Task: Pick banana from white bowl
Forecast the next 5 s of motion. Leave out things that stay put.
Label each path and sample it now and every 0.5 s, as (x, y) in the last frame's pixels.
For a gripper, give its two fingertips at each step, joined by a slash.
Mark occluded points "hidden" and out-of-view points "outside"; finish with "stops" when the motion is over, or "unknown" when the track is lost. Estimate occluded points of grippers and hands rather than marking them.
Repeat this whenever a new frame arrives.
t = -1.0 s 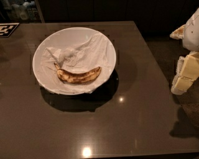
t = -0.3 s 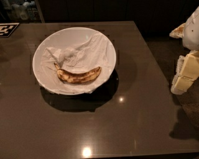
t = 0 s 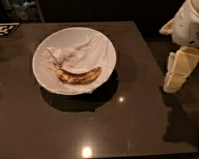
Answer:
robot gripper: (170, 91)/(160, 32) (152, 89)/(137, 30) (141, 85)/(124, 26) (116, 75)/(100, 21) (104, 71)/(88, 20) (97, 70)/(84, 23) (88, 72)/(80, 32) (83, 75)/(77, 42) (81, 80)/(76, 52) (81, 83)/(78, 58) (82, 86)/(80, 64)

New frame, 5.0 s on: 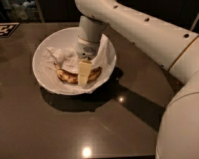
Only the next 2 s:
overripe banana: (78, 76) (78, 75) (78, 74) (82, 75) (87, 82)
robot gripper: (82, 86)/(80, 64) (82, 84)/(81, 67) (83, 81)/(82, 71) (90, 84)/(88, 71) (99, 94)/(95, 75)

